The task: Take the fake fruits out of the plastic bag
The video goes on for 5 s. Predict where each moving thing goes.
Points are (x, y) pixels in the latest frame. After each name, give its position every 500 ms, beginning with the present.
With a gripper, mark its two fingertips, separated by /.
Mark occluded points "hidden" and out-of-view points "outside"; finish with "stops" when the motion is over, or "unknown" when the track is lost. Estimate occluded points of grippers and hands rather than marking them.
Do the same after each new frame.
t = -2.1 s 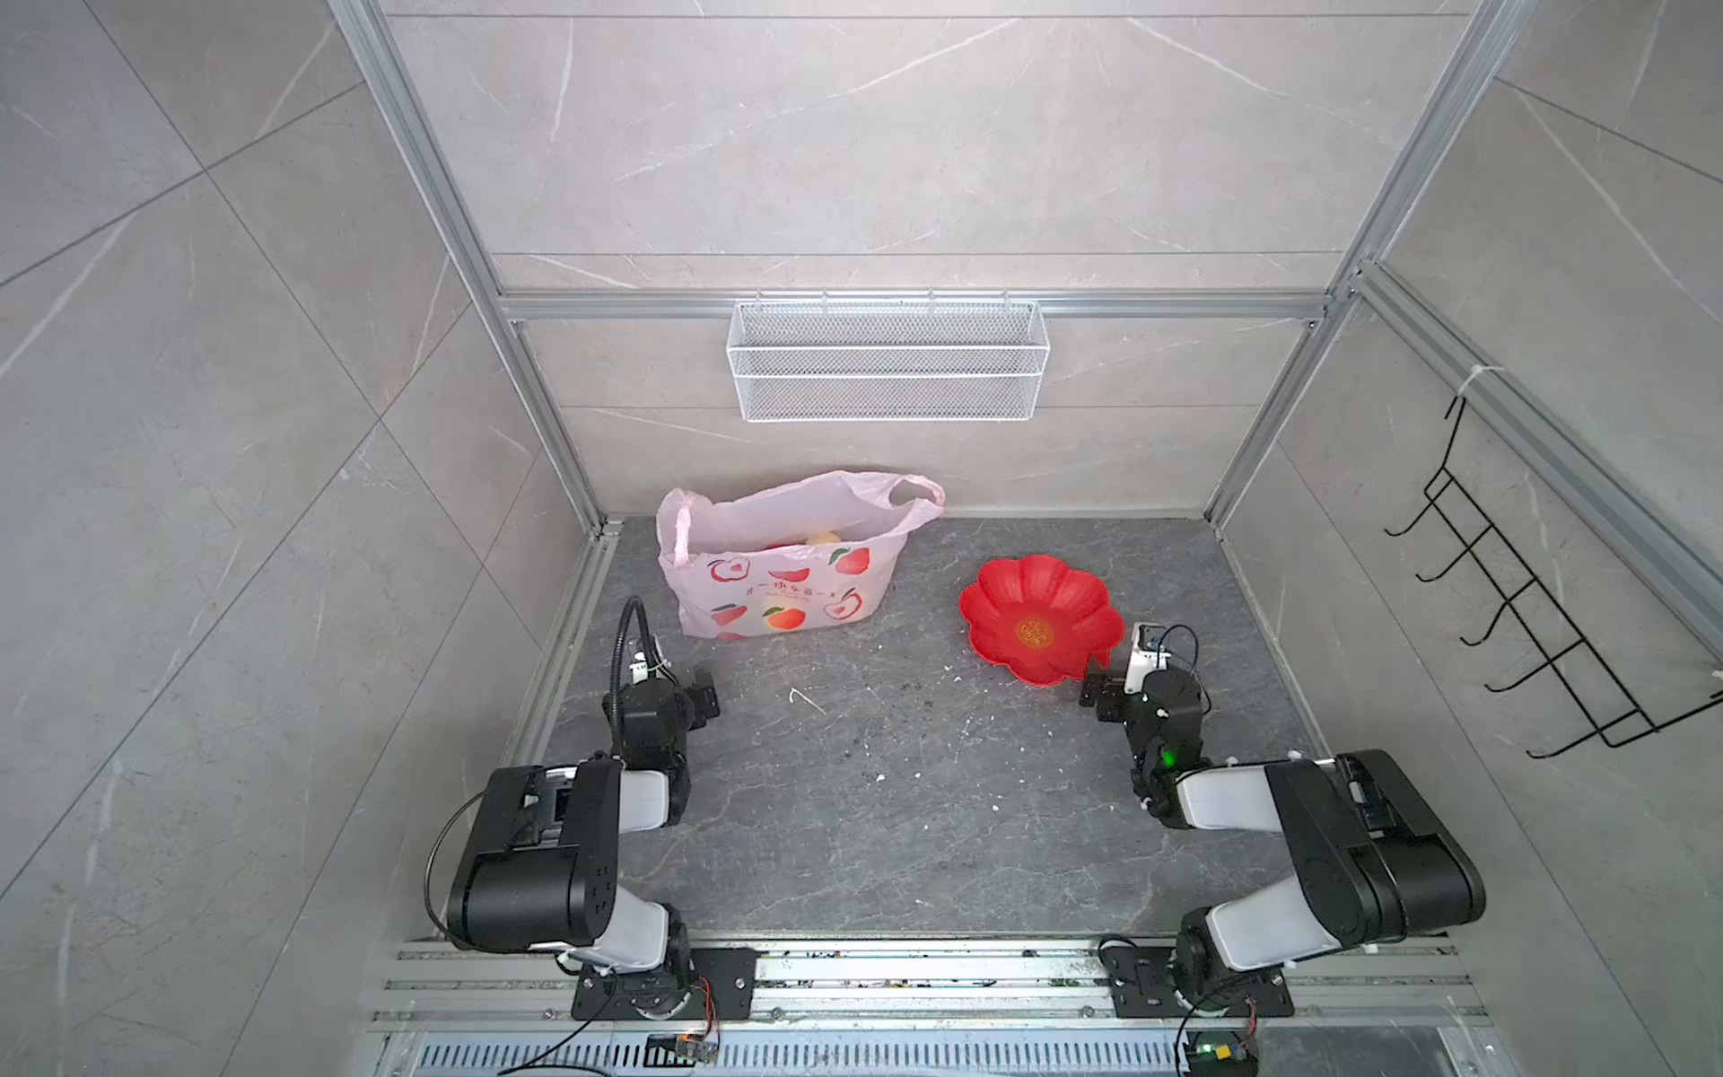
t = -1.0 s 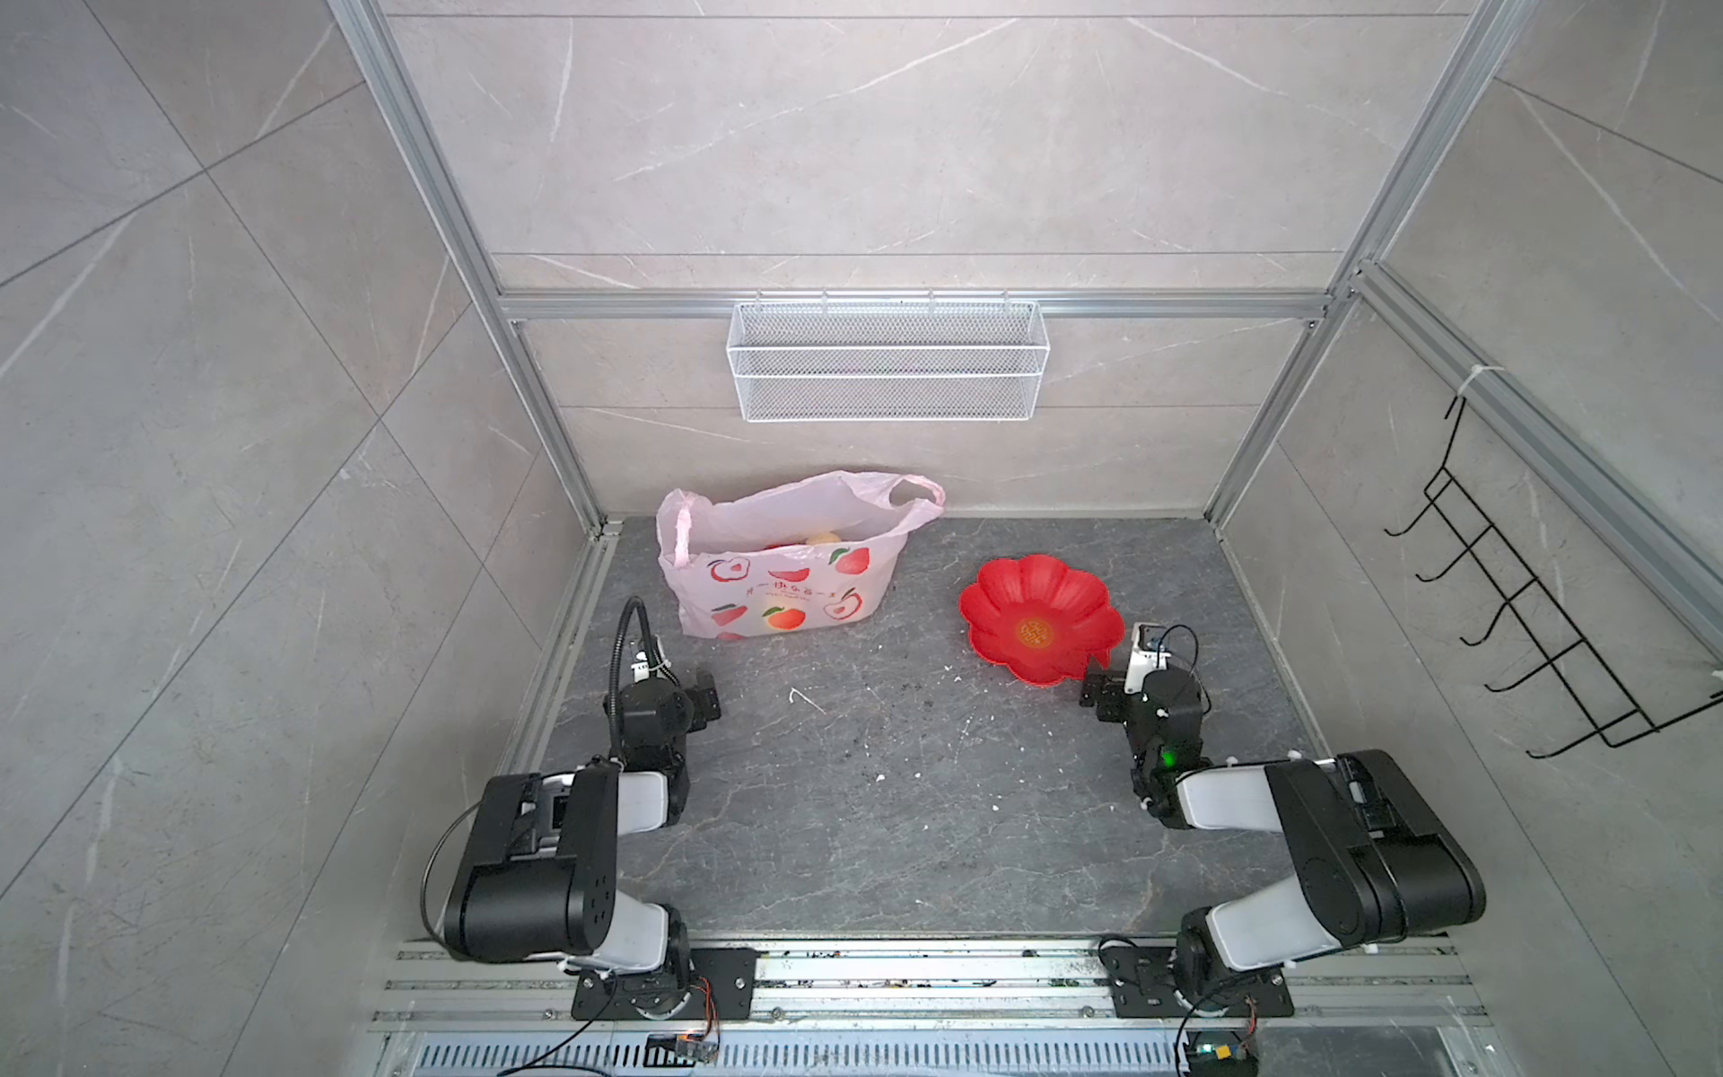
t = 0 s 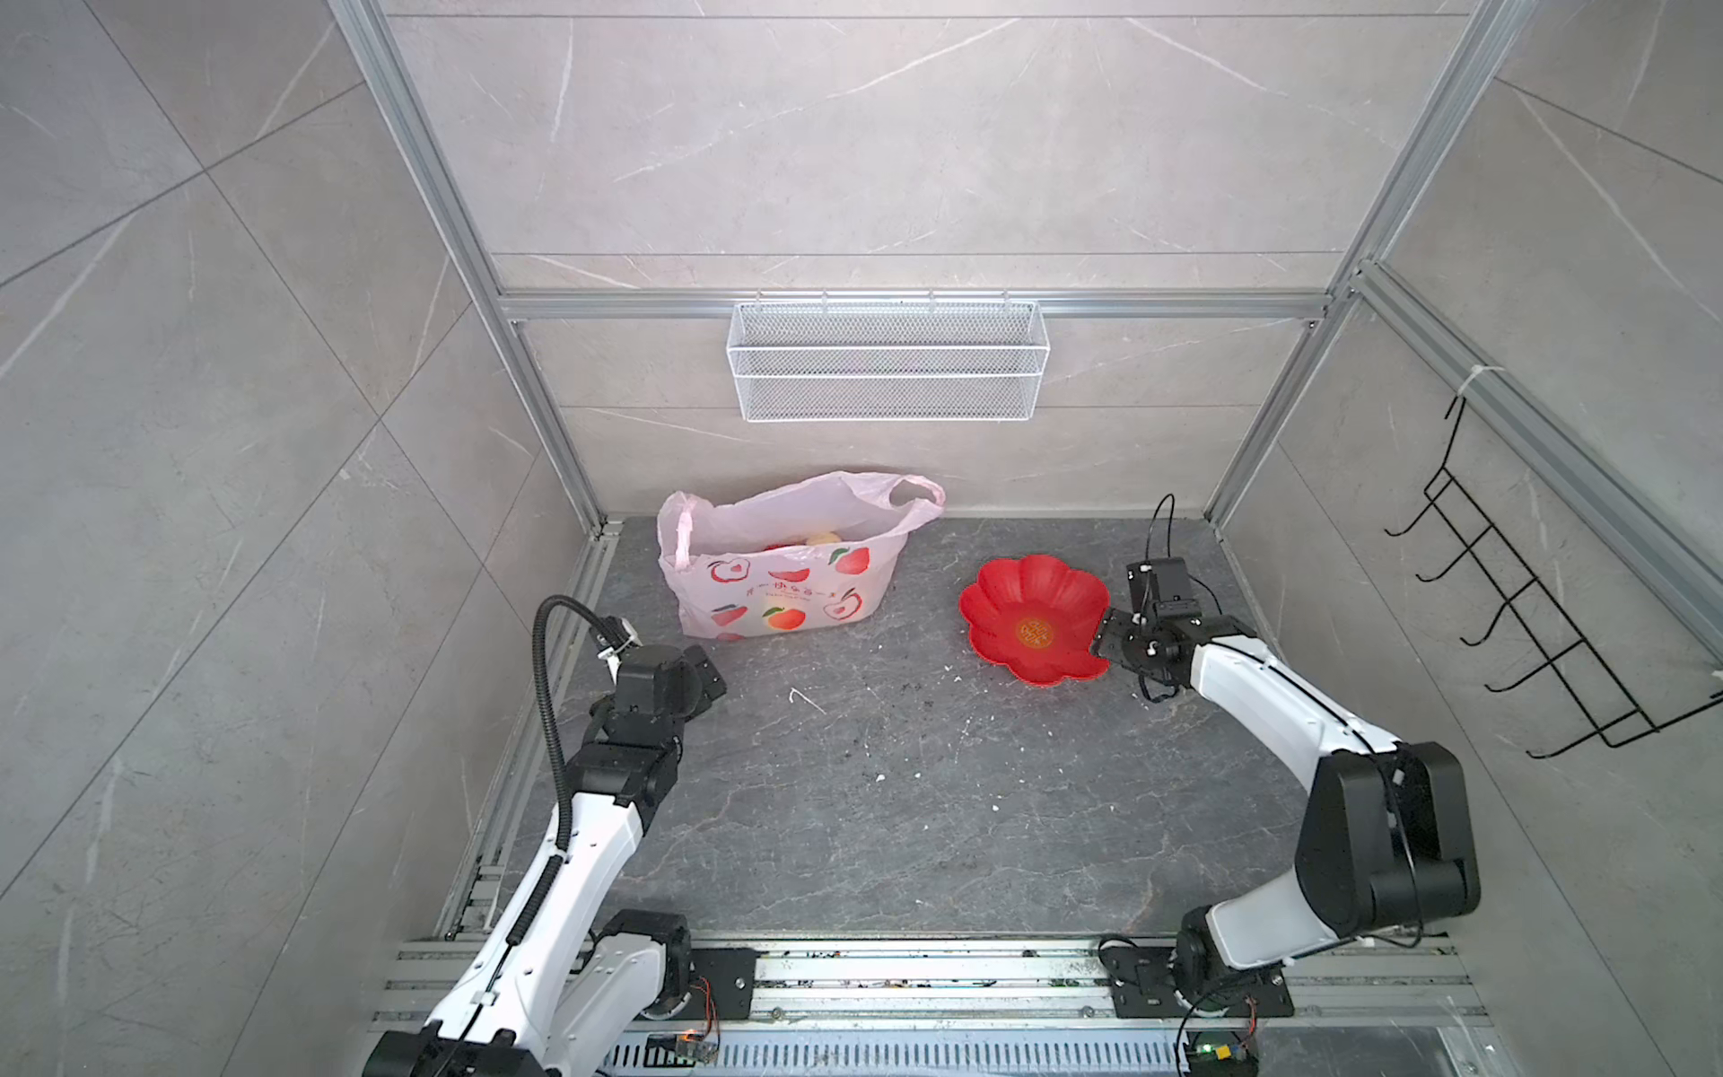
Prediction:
red flower-shaped bowl: (1039, 617) (1039, 617) (1039, 617) (1043, 630) (1054, 707) (1079, 731) stops
left gripper: (703, 652)/(724, 684) (698, 654)/(719, 686) (700, 654)/(722, 686) (704, 649)/(725, 683) (716, 643)/(738, 675) (715, 625)/(739, 661) (707, 567)/(731, 607) (706, 516)/(721, 554) (711, 543)/(716, 565) (710, 584)/(715, 599) (708, 609)/(713, 622)
right gripper: (1109, 614)/(1093, 649) (1102, 628)/(1088, 658) (1091, 639)/(1085, 655) (1094, 655)/(1086, 671) (1106, 740)/(1097, 756) (1129, 771)/(1121, 788) (1122, 723)/(1112, 750) (1070, 612)/(1060, 648) (992, 538)/(980, 567) (939, 506)/(926, 528) (910, 498)/(899, 517)

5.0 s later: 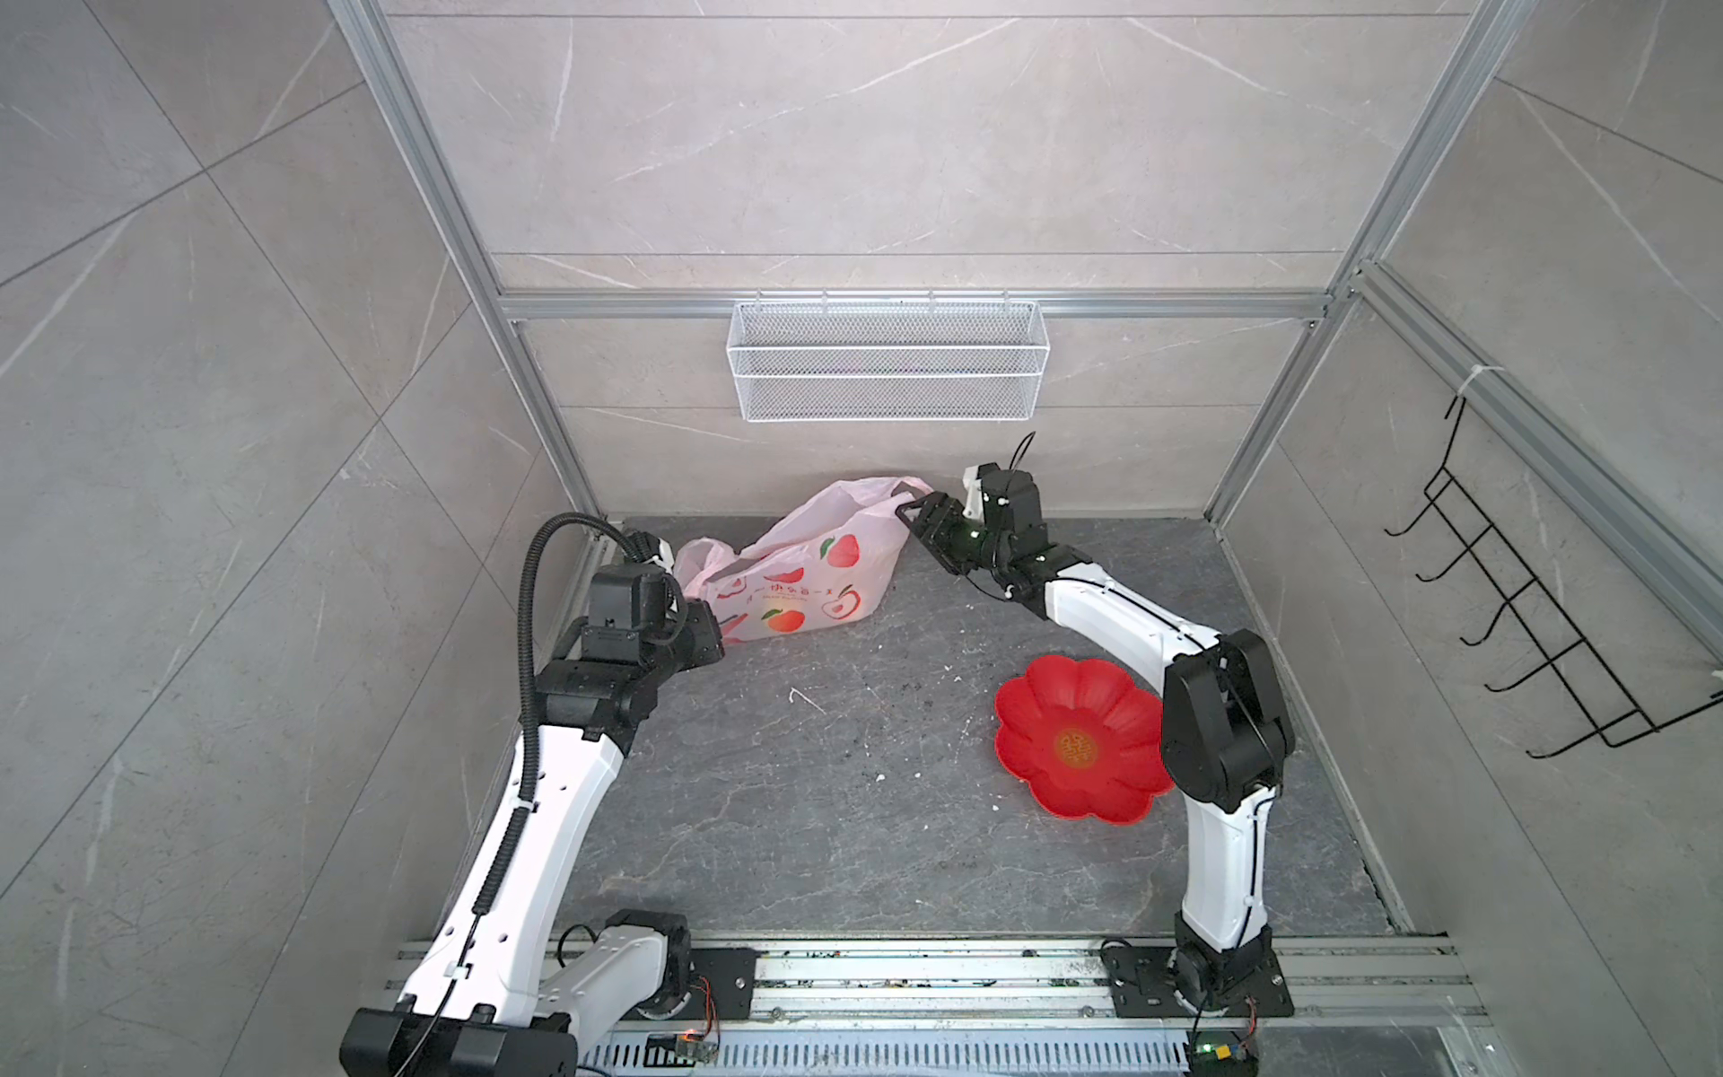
pink plastic bag: (805, 568) (805, 567) (805, 564) (805, 578) (810, 608) (824, 634) (837, 660) (843, 665) (847, 665) (845, 674) (842, 702)
cream fake pear: hidden hidden hidden hidden (847, 626) (859, 644) (870, 662) (872, 665) (872, 665) (877, 672) (882, 690)
yellow fake lemon: hidden hidden hidden hidden (794, 618) (806, 634) (819, 651) (821, 654) (821, 654) (821, 657) hidden
yellow fake banana: hidden hidden hidden (824, 572) (843, 598) (858, 619) (872, 639) (875, 645) (875, 646) (883, 649) hidden
left gripper: (708, 609)/(713, 622) (707, 611)/(713, 624) (703, 618)/(709, 631) (696, 639)/(708, 663) (698, 667)/(717, 707) (721, 665)/(734, 704) (744, 663)/(751, 701) (761, 654)/(766, 689) (777, 643)/(780, 676) (762, 651)/(765, 664) (753, 716)/(756, 730)
right gripper: (910, 498)/(899, 517) (895, 497)/(887, 510) (906, 501)/(898, 513) (926, 568)/(919, 583) (946, 649)/(941, 665) (957, 689)/(953, 705) (967, 730)/(964, 746) (969, 742)/(966, 758) (969, 747)/(966, 764) stops

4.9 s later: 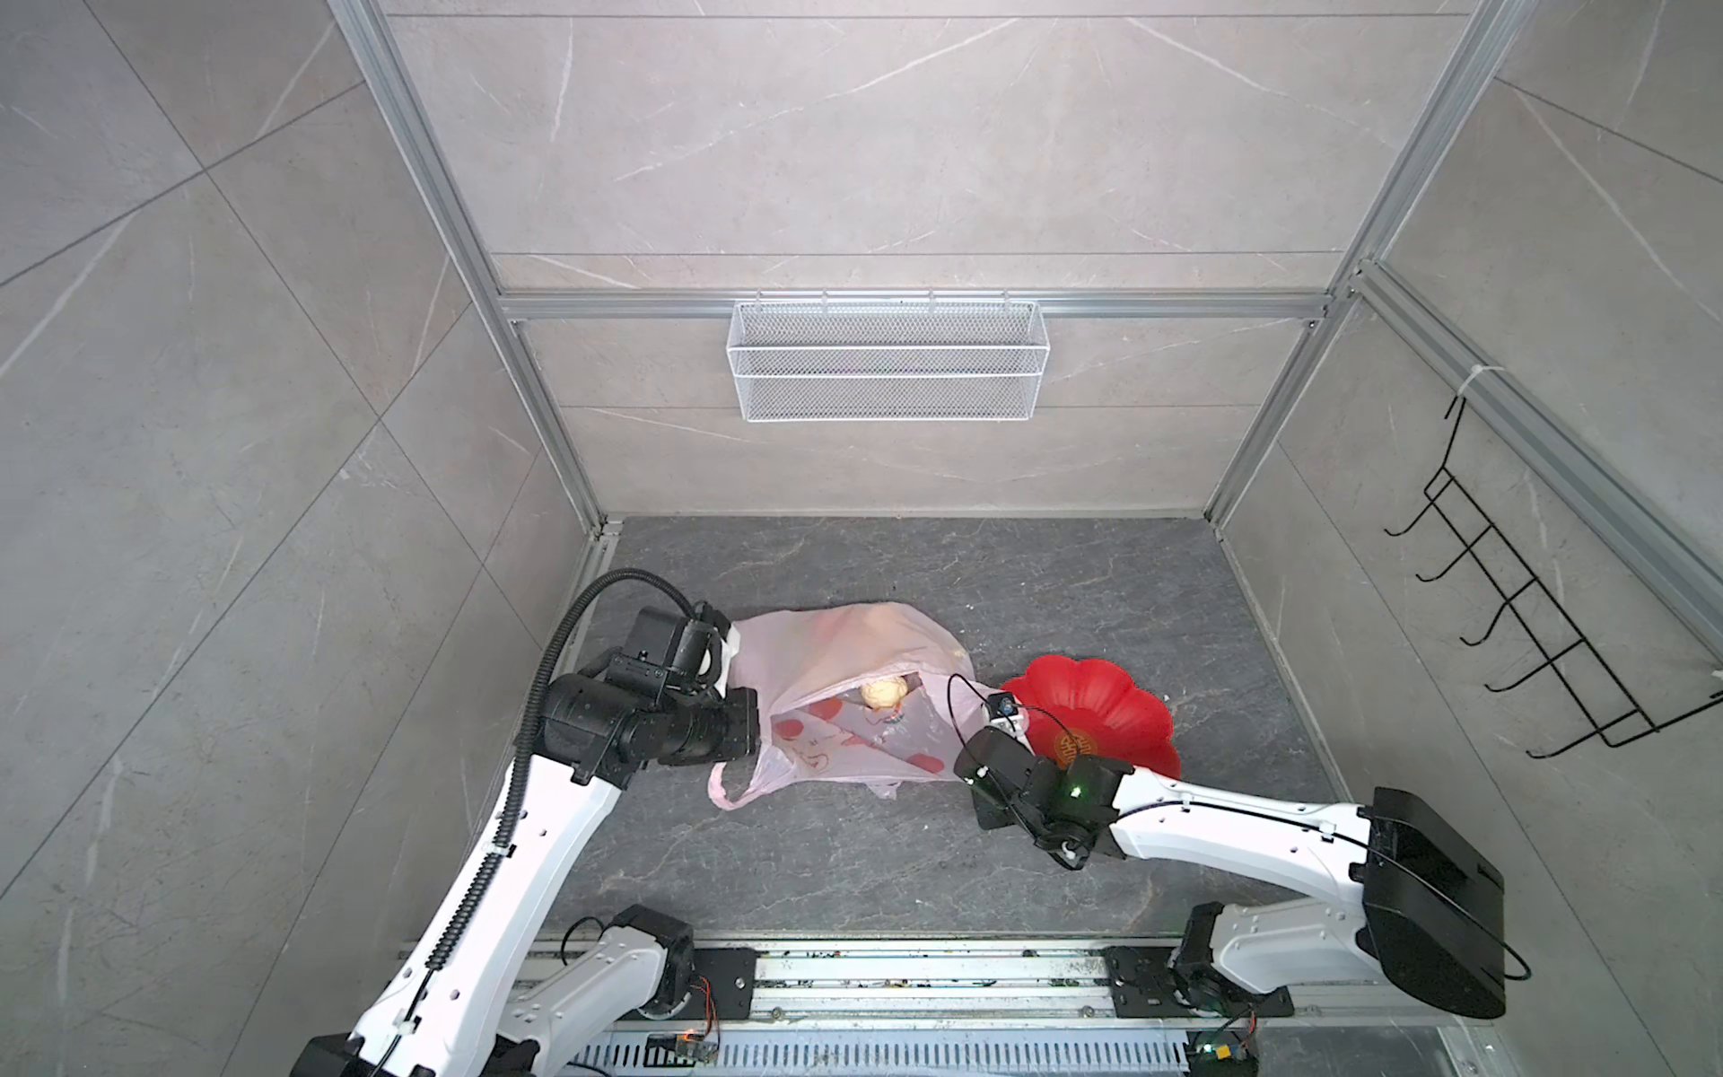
left gripper: (754, 711)/(757, 724) (751, 722)/(754, 735) (750, 711)/(753, 725) (745, 698)/(749, 711) (738, 673)/(743, 686) (731, 689)/(735, 702) (724, 732)/(727, 746) (734, 727)/(737, 740) stops
right gripper: (975, 765)/(972, 781) (971, 750)/(973, 778) (928, 745)/(939, 784) (841, 742)/(856, 777) (831, 758)/(841, 780) (817, 742)/(828, 767) (802, 705)/(816, 743) (820, 719)/(831, 745) (817, 766)/(828, 785) (814, 760)/(829, 786) (819, 710)/(841, 750)

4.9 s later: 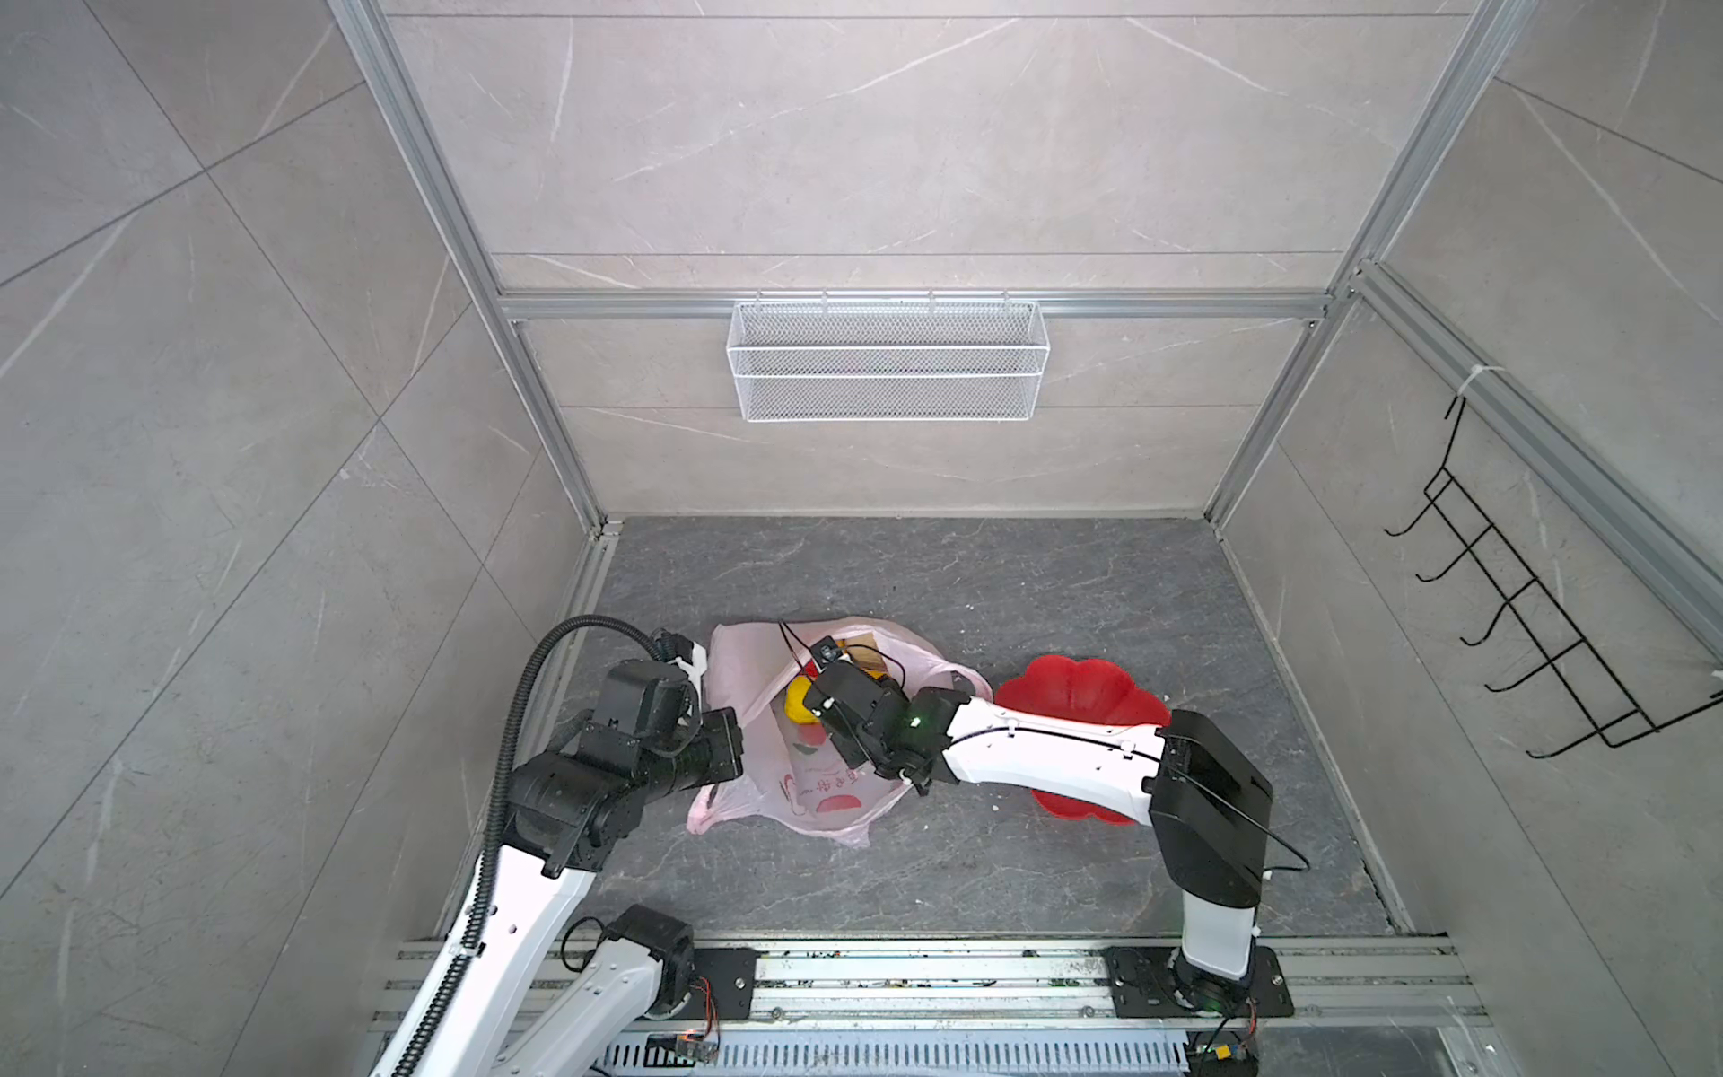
pink plastic bag: (827, 724) (835, 711) (835, 711) (837, 708) (840, 705) (841, 705) (846, 703) stops
cream fake pear: hidden hidden hidden hidden hidden hidden (845, 692) (864, 685) (931, 635) (1046, 620) (1063, 684)
left gripper: (735, 730)/(738, 743) (748, 708)/(751, 722) (753, 701)/(756, 714) (757, 693)/(759, 707) (759, 687)/(762, 700) (760, 685)/(763, 699) (765, 677)/(768, 690) stops
right gripper: (818, 714)/(840, 754) (821, 697)/(845, 735) (821, 697)/(848, 733) (827, 699)/(855, 731) (832, 700)/(861, 730) (834, 700)/(861, 727) (833, 700)/(861, 725) (851, 696)/(883, 709) (918, 650)/(950, 645) (1031, 632)/(1063, 631) (1047, 686)/(1079, 693)

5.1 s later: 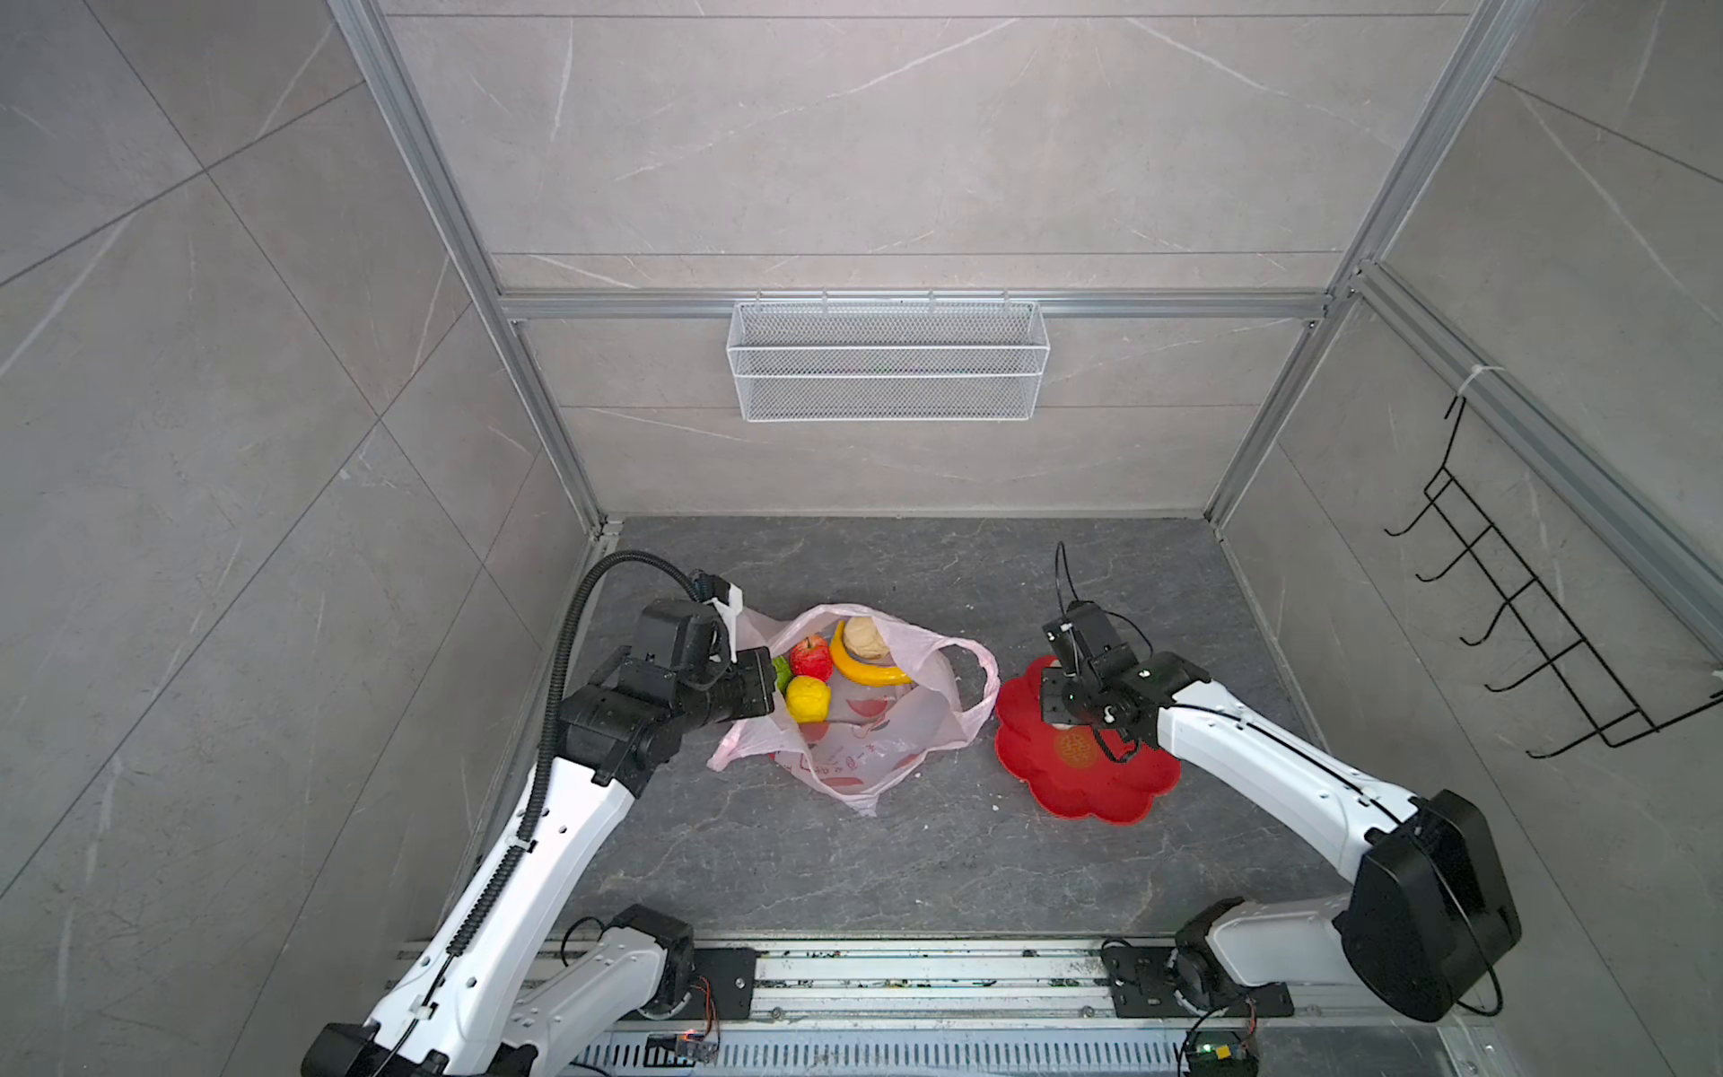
pink plastic bag: (856, 700) (856, 700) (856, 700) (856, 700) (850, 703) (837, 708) (830, 708) stops
cream fake pear: (1061, 700) (1052, 722) (1050, 735) (1049, 734) (1047, 731) (1047, 730) (1047, 730) (1047, 730) hidden hidden hidden
left gripper: (770, 670)/(773, 684) (770, 670)/(773, 684) (770, 670)/(773, 684) (770, 670)/(773, 684) (765, 684)/(767, 698) (752, 712)/(755, 725) (744, 724)/(746, 737) (739, 730)/(742, 743) stops
right gripper: (1044, 700)/(1077, 708) (1034, 717)/(1068, 725) (1033, 730)/(1067, 738) (1028, 728)/(1069, 738) (1003, 702)/(1040, 721) (907, 691)/(934, 729) (812, 714)/(835, 755) (790, 702)/(813, 741) (778, 694)/(802, 727) stops

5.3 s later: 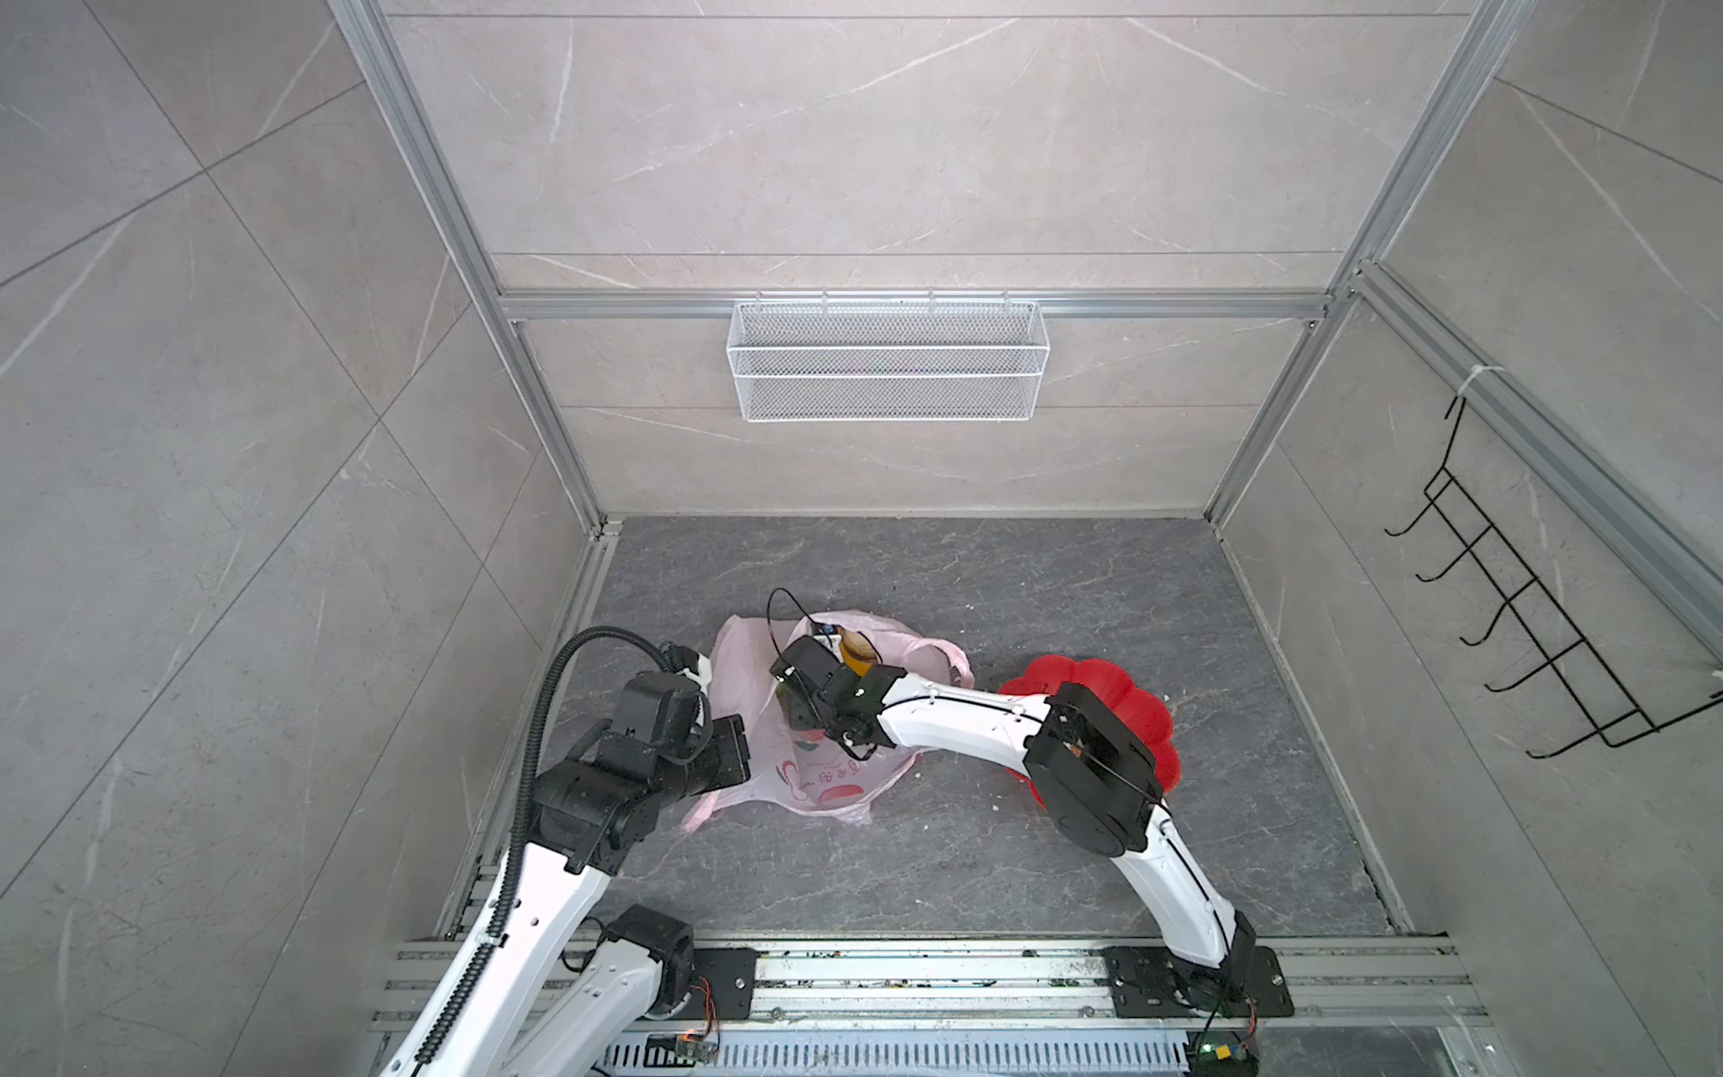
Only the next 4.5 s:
yellow fake lemon: hidden (810, 705) (830, 697) (893, 676) (987, 658) (1073, 667) (1100, 700) (1101, 713) (1094, 720) (1089, 724)
left gripper: (743, 738)/(746, 751) (751, 724)/(753, 738) (755, 715)/(758, 728) (760, 710)/(763, 724) stops
right gripper: (781, 692)/(805, 724) (794, 694)/(815, 730) (819, 689)/(841, 725) (882, 676)/(913, 696) (976, 662)/(1011, 674) (1060, 672)/(1095, 681) (1084, 703)/(1119, 711) (1085, 715)/(1120, 723) (1078, 719)/(1113, 728) (1070, 721)/(1108, 732)

